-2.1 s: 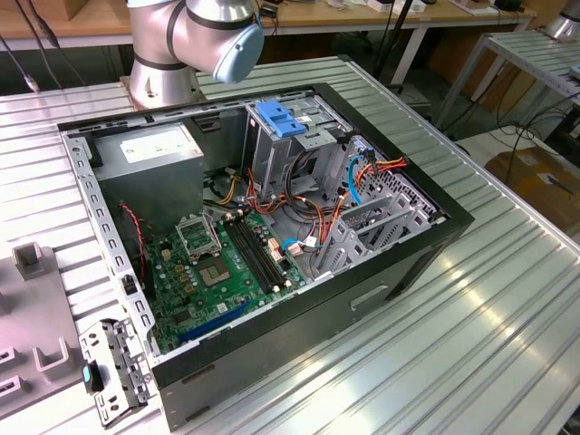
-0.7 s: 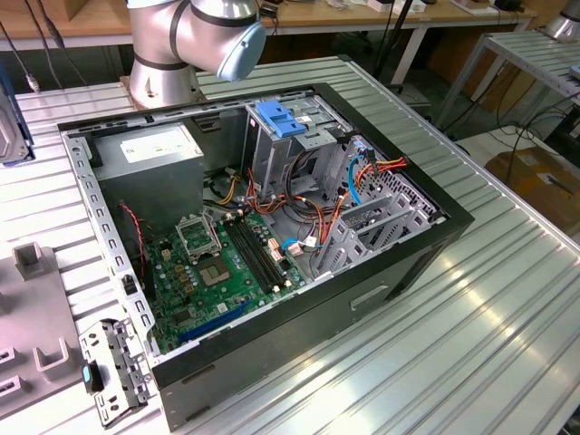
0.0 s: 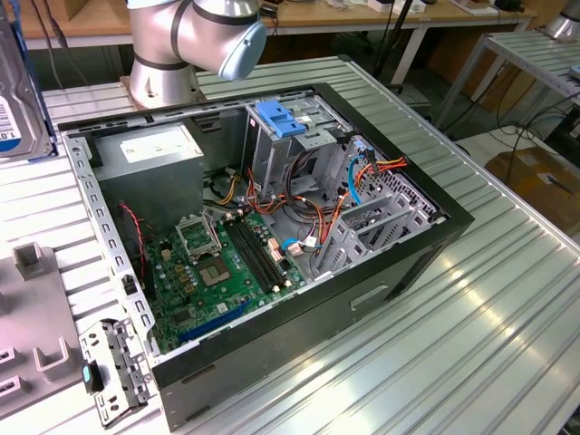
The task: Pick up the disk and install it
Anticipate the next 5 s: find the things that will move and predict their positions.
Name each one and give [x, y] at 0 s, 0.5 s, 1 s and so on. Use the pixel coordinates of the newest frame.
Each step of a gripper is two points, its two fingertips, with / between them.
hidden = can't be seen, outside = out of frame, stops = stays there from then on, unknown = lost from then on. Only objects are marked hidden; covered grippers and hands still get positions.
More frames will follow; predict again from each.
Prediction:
hard disk in blue caddy: [3, 89] [10, 86] [19, 84] [32, 82] [43, 81] [54, 80] [64, 79] [74, 78] [84, 77] stops
gripper: outside outside outside outside outside outside [5, 49]/[11, 68] [20, 48]/[26, 67] [36, 47]/[43, 65] stops

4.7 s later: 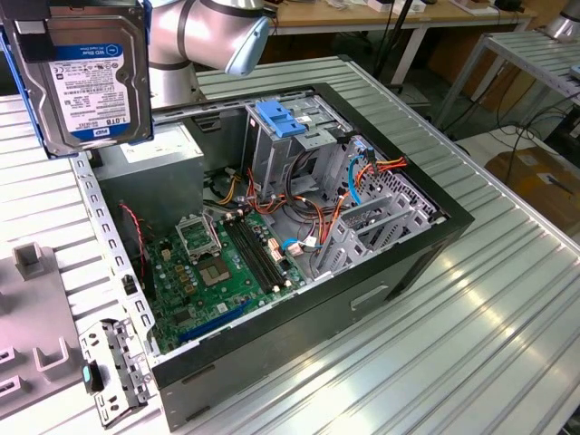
hard disk in blue caddy: [85, 77] [86, 79] [88, 81] [100, 79] [118, 76] [138, 73] [155, 71] [171, 69] [185, 68] [188, 67] [191, 67]
gripper: [38, 47]/[45, 65] [39, 49]/[46, 67] [41, 50]/[48, 69] [56, 50]/[63, 68] [78, 48]/[86, 66] [100, 46]/[109, 63] [121, 44]/[130, 61] [139, 43]/[149, 59] [153, 41]/[164, 57] stops

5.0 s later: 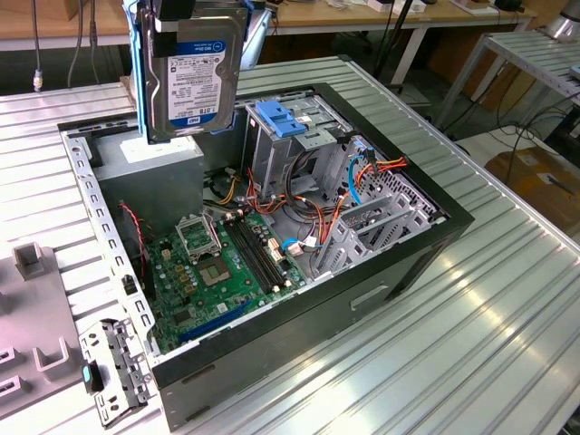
hard disk in blue caddy: [191, 67] [191, 68] [192, 69] [195, 72] [197, 75] [200, 78] [202, 81] [204, 83] [205, 85] stops
gripper: [156, 41]/[166, 57] [156, 41]/[166, 57] [158, 43]/[168, 59] [160, 46]/[171, 62] [162, 49]/[173, 65] [165, 53]/[176, 69] [167, 56]/[179, 73] [170, 58]/[181, 75] stops

